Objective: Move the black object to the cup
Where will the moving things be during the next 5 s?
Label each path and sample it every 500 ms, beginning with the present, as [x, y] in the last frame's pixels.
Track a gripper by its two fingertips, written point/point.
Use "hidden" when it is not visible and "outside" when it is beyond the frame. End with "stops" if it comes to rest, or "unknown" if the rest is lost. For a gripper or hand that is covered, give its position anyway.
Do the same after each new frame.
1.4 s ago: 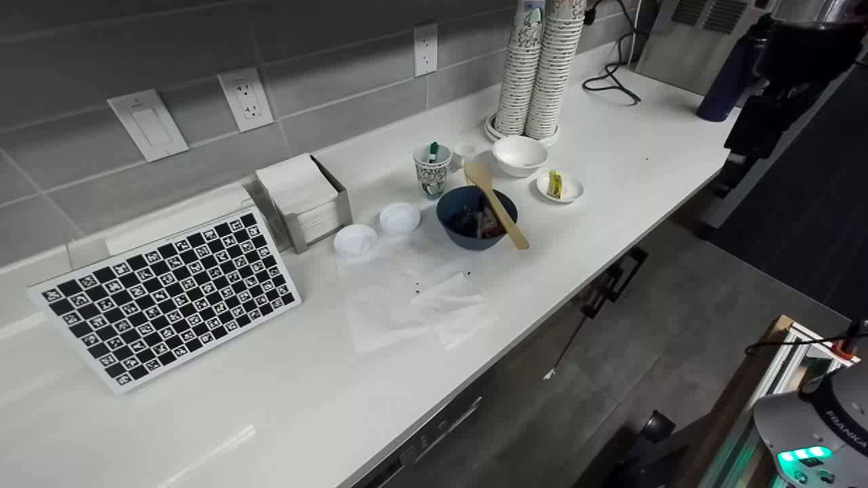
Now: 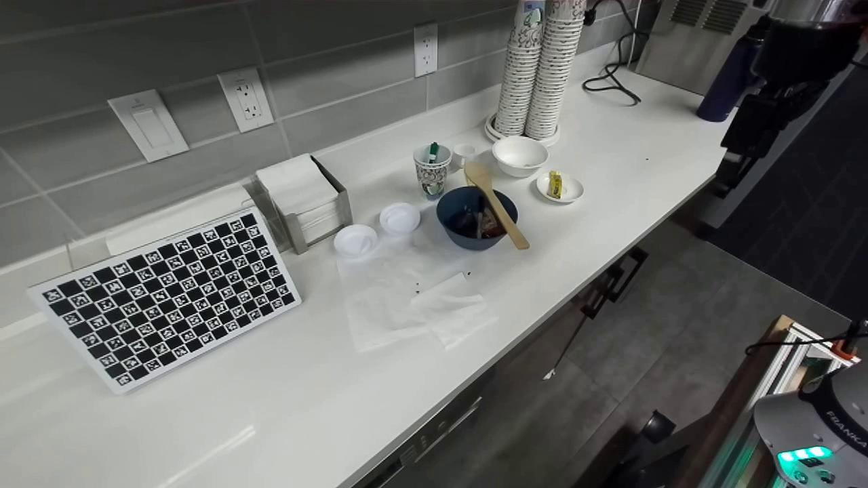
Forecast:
small round black object: [464, 224] [464, 224] [464, 224] [464, 224] [464, 224] [464, 224] [464, 224] [463, 223] [461, 200] [463, 158] [451, 136]
gripper: [754, 154]/[725, 174] [652, 137]/[618, 150] [584, 164]/[546, 177] [559, 166]/[522, 176] [510, 191]/[475, 195] [483, 205]/[457, 206] [475, 211]/[461, 212] [467, 216]/[464, 216] [467, 196]/[466, 196] [470, 148]/[468, 148] [455, 127]/[454, 127]

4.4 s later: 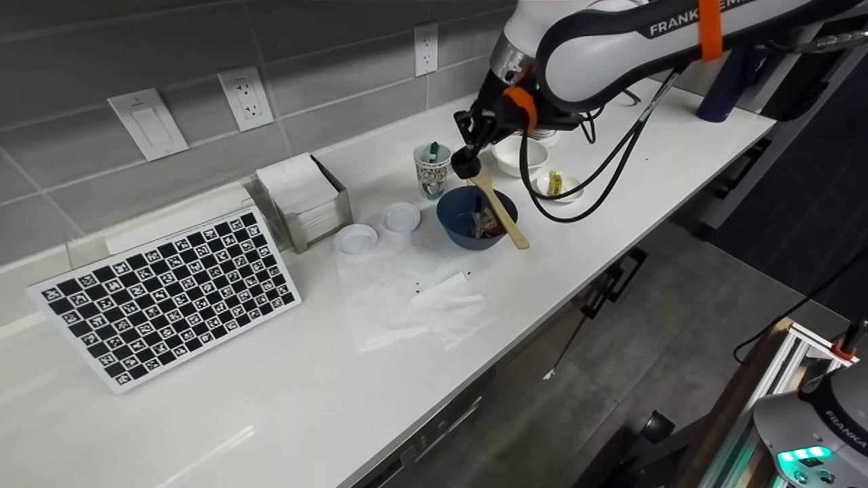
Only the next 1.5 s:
small round black object: [465, 163] [453, 140] [442, 142] [433, 155]
gripper: [470, 156]/[469, 156] [458, 129]/[457, 129] [445, 128]/[444, 128] [439, 133]/[429, 132]

